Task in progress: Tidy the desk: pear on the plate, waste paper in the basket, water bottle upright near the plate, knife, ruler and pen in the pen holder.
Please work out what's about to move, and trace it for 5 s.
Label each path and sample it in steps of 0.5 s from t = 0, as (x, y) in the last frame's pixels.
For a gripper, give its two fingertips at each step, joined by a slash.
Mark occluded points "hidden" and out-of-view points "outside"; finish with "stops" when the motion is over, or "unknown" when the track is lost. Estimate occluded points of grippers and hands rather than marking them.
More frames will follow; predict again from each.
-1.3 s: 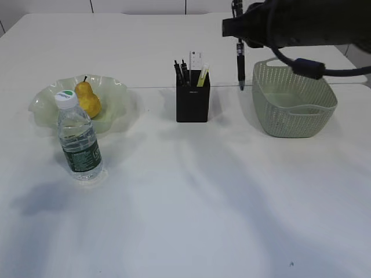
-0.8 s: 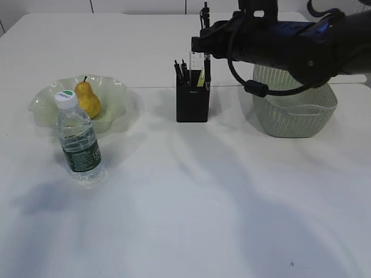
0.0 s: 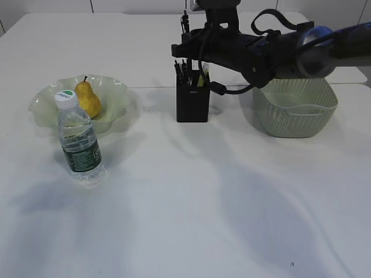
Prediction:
black pen: (188, 51) (189, 67) (191, 82) (192, 89) stops
robot's right gripper: (190, 40)/(193, 39) (194, 51)/(197, 50) (190, 52)/(202, 50) (207, 49)/(221, 46) (241, 54)/(257, 50) (265, 92)/(279, 86) (323, 90)/(339, 89) (364, 92)/outside outside outside outside

